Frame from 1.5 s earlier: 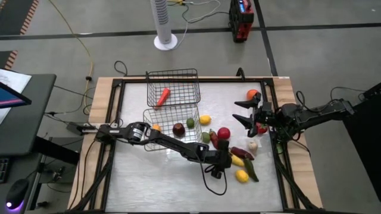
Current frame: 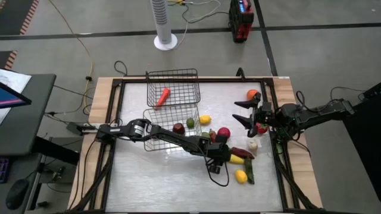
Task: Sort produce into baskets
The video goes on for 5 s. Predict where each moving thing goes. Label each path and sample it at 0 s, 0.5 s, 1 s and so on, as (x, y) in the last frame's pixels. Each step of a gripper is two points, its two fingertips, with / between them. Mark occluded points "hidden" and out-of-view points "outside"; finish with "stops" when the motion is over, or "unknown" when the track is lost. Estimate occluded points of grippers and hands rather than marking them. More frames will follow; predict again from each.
yellow corn cob: (234, 159) (220, 133) (207, 107) (192, 88) (178, 94) hidden (176, 102) stops
robot's left gripper: (228, 154)/(227, 160) (232, 140)/(230, 147) (211, 107)/(211, 114) (183, 86)/(186, 92) (181, 86)/(186, 95) (200, 114)/(202, 126) (201, 138)/(200, 150) (169, 114)/(173, 127) (146, 100)/(149, 114) stops
robot's right gripper: (233, 115)/(235, 102) (233, 115)/(235, 103) (234, 115)/(236, 103) (234, 115)/(236, 103) (234, 115)/(236, 103) (233, 115)/(235, 103) (221, 112)/(226, 101) (216, 128)/(220, 117) (222, 148)/(229, 137) (226, 159)/(232, 149) (229, 153)/(235, 144)

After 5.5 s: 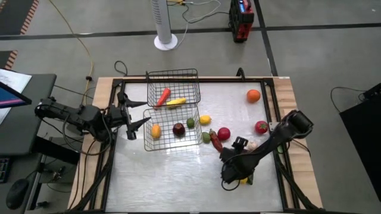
yellow corn cob: (176, 102) (176, 102) (176, 102) (176, 102) (176, 102) (174, 98) (173, 95) stops
purple eggplant: hidden (241, 153) (240, 149) (232, 136) (215, 125) (202, 114) (189, 104) (187, 102) stops
robot's left gripper: (147, 103)/(151, 116) (147, 103)/(151, 116) (144, 97)/(150, 110) (139, 91)/(147, 102) (133, 95)/(139, 108) (133, 98)/(138, 112) stops
robot's right gripper: (229, 155)/(233, 145) (231, 152)/(233, 148) (231, 149)/(232, 147) (214, 134)/(214, 132) (193, 122)/(193, 121) (172, 95)/(173, 93) (175, 93)/(178, 84) (211, 107)/(216, 97) (222, 129)/(227, 121) (220, 136)/(226, 128) (211, 141)/(215, 132)

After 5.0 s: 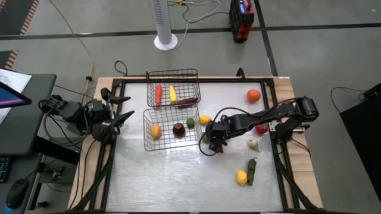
green avocado: (205, 137) (205, 137) (205, 137) (203, 137) (205, 136) (210, 121) (201, 121) (193, 132) stops
robot's right gripper: (211, 141)/(215, 132) (205, 144)/(209, 134) (203, 140)/(207, 131) (200, 143)/(204, 134) (202, 139)/(205, 131) (208, 127)/(212, 119) (195, 124)/(199, 116) (188, 131)/(192, 120) (212, 123)/(218, 113) (211, 121)/(216, 112) (205, 124)/(209, 112)

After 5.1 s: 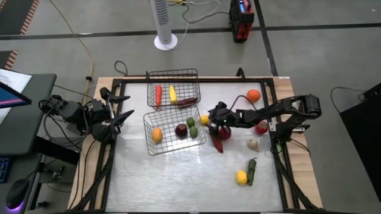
yellow lemon: (205, 119) (205, 119) (206, 115) (206, 112) (198, 124) (190, 135) (185, 142) stops
red pomegranate: (224, 134) (224, 134) (224, 134) (224, 134) hidden hidden (224, 134) (224, 131) (222, 129) (214, 126) (198, 128)
robot's right gripper: (204, 124)/(208, 112) (202, 124)/(205, 114) (213, 117)/(216, 109) (195, 118)/(198, 109) (188, 131)/(191, 118) (211, 133)/(218, 121) (219, 138)/(227, 127) (221, 135)/(229, 125) (219, 133)/(226, 125) (214, 129)/(220, 120) (195, 132)/(200, 120)

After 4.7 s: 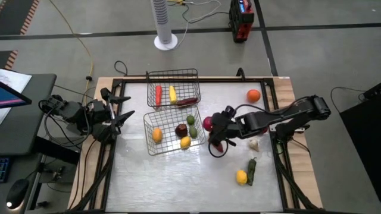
yellow lemon: (185, 142) (185, 142) (179, 142) (173, 143) stops
red pomegranate: (209, 124) (190, 130) (188, 136) (186, 140) stops
red chili pepper: (216, 141) (216, 141) (216, 141) (216, 141) (216, 141) (215, 137) (210, 116) (201, 97) (186, 91) stops
robot's right gripper: (207, 128)/(213, 118) (190, 136)/(195, 123) (198, 134)/(205, 120) (213, 143)/(221, 133) (212, 143)/(220, 135) (214, 143)/(219, 137) (219, 124)/(225, 120) (196, 99)/(200, 93) (179, 90)/(184, 81) (217, 89)/(224, 81) (238, 119)/(244, 110)

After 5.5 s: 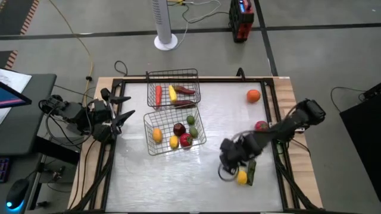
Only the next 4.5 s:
green chili pepper: (251, 172) hidden (251, 172) hidden hidden hidden hidden hidden hidden (180, 97)
robot's right gripper: (228, 162)/(234, 152) (238, 173)/(247, 166) (251, 173)/(262, 169) (249, 168)/(259, 166) (247, 167)/(258, 165) (247, 165)/(254, 163) (241, 159)/(246, 156) (216, 124)/(221, 121) (194, 83)/(199, 79) (178, 84)/(183, 78)

